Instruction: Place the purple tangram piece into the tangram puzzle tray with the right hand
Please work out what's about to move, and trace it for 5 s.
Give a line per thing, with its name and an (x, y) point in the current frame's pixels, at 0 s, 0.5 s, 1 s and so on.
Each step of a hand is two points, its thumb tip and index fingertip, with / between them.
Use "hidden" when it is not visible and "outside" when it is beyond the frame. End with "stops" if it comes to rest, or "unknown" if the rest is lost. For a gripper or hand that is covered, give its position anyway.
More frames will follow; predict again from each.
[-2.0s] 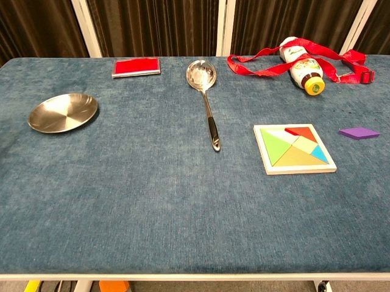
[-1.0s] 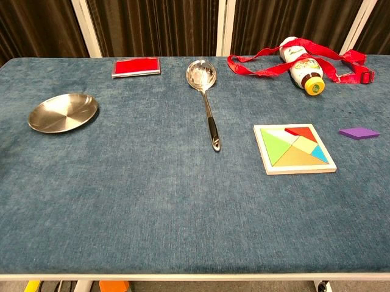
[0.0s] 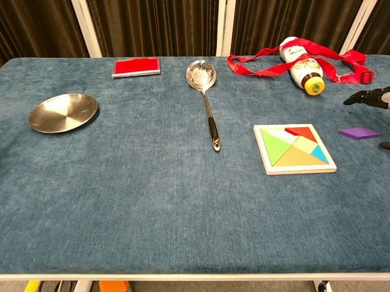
purple tangram piece: (359, 133) (359, 133) (360, 134) (362, 137) (365, 139) (363, 127) (343, 110) (309, 112) (293, 125) (286, 126) (280, 128)
right robot hand: (380, 145)/(345, 103) (375, 147)/(347, 120) (374, 146)/(353, 127) (374, 145)/(359, 132) (375, 144)/(361, 132) (373, 133)/(360, 121) (354, 117)/(342, 105) (320, 118)/(309, 107) (304, 131)/(294, 120) (296, 131)/(287, 120) (289, 133)/(281, 123)

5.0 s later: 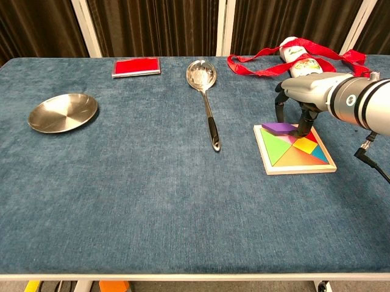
right robot hand: (289, 133)/(281, 123) (288, 134)/(279, 124) (287, 134)/(278, 124) (288, 133)/(279, 123) (289, 133)/(280, 124) (288, 134)/(279, 124) (287, 131)/(277, 120) (289, 119)/(276, 112) (296, 105)/(281, 113) (299, 105)/(284, 120) (300, 106)/(286, 124)

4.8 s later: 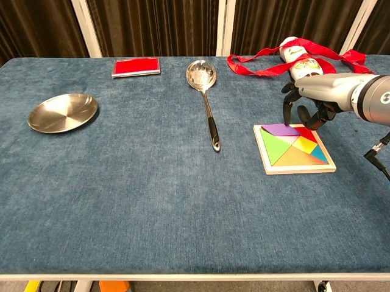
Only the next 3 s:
right robot hand: (301, 107)/(287, 125) (299, 105)/(285, 122) (292, 109)/(278, 127) (292, 105)/(275, 117) (292, 109)/(279, 125) (295, 95)/(279, 110) outside

